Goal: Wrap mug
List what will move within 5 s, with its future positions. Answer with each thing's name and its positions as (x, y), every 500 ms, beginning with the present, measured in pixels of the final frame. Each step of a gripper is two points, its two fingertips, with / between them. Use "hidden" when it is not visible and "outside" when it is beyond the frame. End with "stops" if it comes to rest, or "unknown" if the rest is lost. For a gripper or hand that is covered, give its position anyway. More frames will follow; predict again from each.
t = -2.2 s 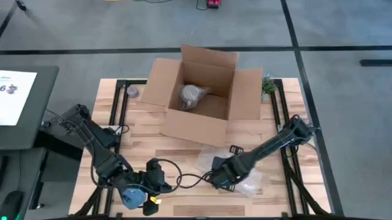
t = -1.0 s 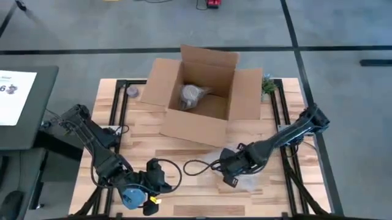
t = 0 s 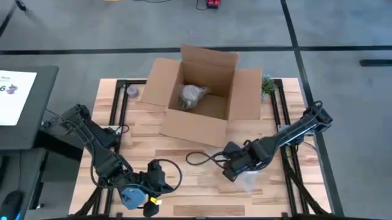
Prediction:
clear bubble wrap sheet: (234, 169) (233, 169) (233, 169) (233, 169) (232, 174) (229, 177) stops
right gripper: (225, 160)/(223, 166) (222, 164)/(221, 169) (224, 162)/(222, 167) (221, 164)/(219, 170) (228, 166)/(227, 185) (222, 169)/(218, 180) (221, 172)/(219, 179) (221, 173)/(219, 179) (223, 173)/(221, 178) stops

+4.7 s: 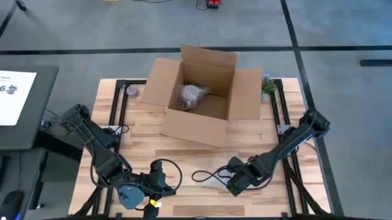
right gripper: (227, 172)/(225, 177) (222, 172)/(221, 177) (225, 171)/(224, 176) (226, 171)/(224, 176) (222, 172)/(220, 177) (216, 173)/(214, 178) (219, 172)/(217, 177) (224, 172)/(222, 177) (217, 173)/(216, 178) (227, 170)/(225, 175) (229, 180)/(228, 185)

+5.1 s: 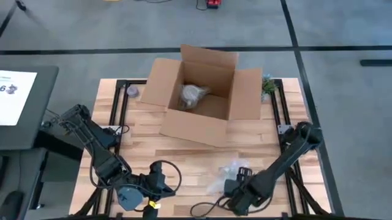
white patterned mug: (232, 175) (232, 175) (228, 180) (214, 180) (207, 182) (207, 185) (206, 191) (207, 198) (208, 199) (207, 194) (202, 188)
clear bubble wrap sheet: (230, 176) (230, 175) (224, 181) (211, 180) (204, 181) (204, 184) (204, 190) (206, 197) (206, 197) (204, 192) (199, 186)
left gripper: (175, 193)/(175, 195) (175, 193)/(175, 195) (169, 201)/(168, 203) (184, 191)/(183, 193) (190, 187)/(189, 189) (183, 190)/(183, 193) (198, 180)/(197, 182) (207, 182)/(206, 184) (197, 178)/(196, 180) (179, 162)/(178, 164) (165, 130)/(165, 133)
right gripper: (230, 182)/(228, 186) (228, 181)/(227, 185) (224, 186)/(223, 191) (214, 184)/(213, 188) (209, 184)/(208, 188) (211, 187)/(209, 192) (210, 192)/(209, 196) (212, 196)/(211, 201) (214, 198)/(213, 203) (214, 199)/(213, 204) (208, 202)/(206, 207)

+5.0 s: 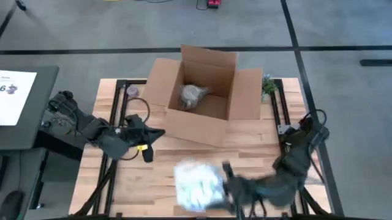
cardboard box: (203, 98) (203, 98) (201, 98) (198, 97) (195, 96) (194, 101) (194, 107) (193, 113) stops
bubble-wrapped mug: (192, 95) (192, 95) (190, 95) (188, 95) (186, 95) (185, 99) (184, 104) (183, 109) stops
white patterned mug: (202, 188) (205, 106) hidden hidden hidden hidden hidden (207, 126) stops
clear bubble wrap sheet: (199, 186) (205, 105) hidden hidden hidden hidden hidden (208, 124) stops
left gripper: (165, 130)/(165, 133) (165, 142)/(165, 144) (165, 143)/(164, 145) (164, 139)/(163, 141) (163, 134)/(162, 136) (154, 131)/(154, 133) (144, 128)/(144, 130) (133, 125)/(134, 126) (131, 120)/(133, 122) (150, 123)/(151, 125) (147, 119)/(148, 120)
right gripper: (208, 202)/(206, 207) (202, 117)/(200, 122) (197, 87)/(195, 92) (194, 94)/(192, 100) (190, 101)/(189, 107) (202, 109)/(200, 121) (217, 118)/(216, 137) (233, 126)/(231, 153) (251, 165)/(246, 172) (247, 153)/(243, 158) (248, 148)/(244, 153)

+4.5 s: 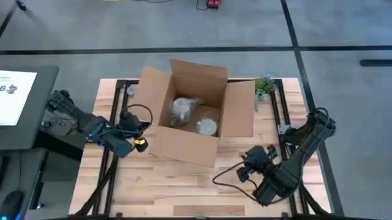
cardboard box: (193, 113) (195, 113) (196, 113) (199, 112) (205, 111) (211, 113) (211, 113) (211, 121) (211, 136) (210, 136) (205, 136)
bubble-wrapped mug: (183, 109) (183, 109) (184, 109) (185, 109) (186, 111) (186, 114) (186, 114) (188, 119) (192, 130) hidden hidden
white patterned mug: (207, 126) (208, 126) (209, 125) (210, 124) (215, 122) (218, 122) (218, 122) (215, 130) (208, 147) (207, 150) (206, 152)
clear bubble wrap sheet: (208, 124) (208, 123) (209, 123) (210, 122) (214, 119) (217, 120) (217, 120) (214, 127) (209, 142) (208, 145) (206, 147)
left gripper: (150, 123)/(151, 125) (147, 119)/(148, 120) (143, 114)/(145, 116) (149, 113)/(150, 115) (166, 116)/(166, 118) (173, 123)/(173, 125) (173, 124)/(173, 126) (175, 120)/(175, 122) (180, 113)/(180, 115) (185, 121)/(185, 123) (186, 122)/(186, 124)
right gripper: (247, 153)/(243, 158) (248, 148)/(244, 153) (249, 143)/(245, 147) (249, 136)/(245, 140) (244, 126)/(240, 129) (231, 131)/(229, 134) (219, 84)/(216, 88) (210, 57)/(207, 61) (215, 64)/(212, 66) (253, 82)/(251, 85) (242, 106)/(241, 109)

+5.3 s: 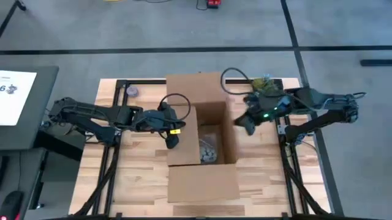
cardboard box: (202, 136) (195, 137) (195, 137) (195, 137) (195, 137) (192, 138) (189, 137) (190, 134) (191, 139) (196, 137) (199, 139)
left gripper: (186, 123)/(186, 125) (187, 121)/(187, 123) (175, 129)/(175, 131) (169, 134)/(169, 136) (158, 140)/(158, 142) (147, 159)/(147, 162) (158, 171)/(157, 174) (161, 174)/(160, 176) (162, 175)/(161, 178) (163, 167)/(163, 170) (163, 181)/(163, 183)
right gripper: (235, 120)/(234, 123) (205, 134)/(204, 136) (200, 133)/(199, 135) (195, 130)/(195, 132) (192, 127)/(192, 130) (187, 129)/(187, 131) (187, 130)/(187, 132) (187, 130)/(187, 133) (179, 138)/(180, 141) (188, 138)/(189, 140) (190, 134)/(190, 137)

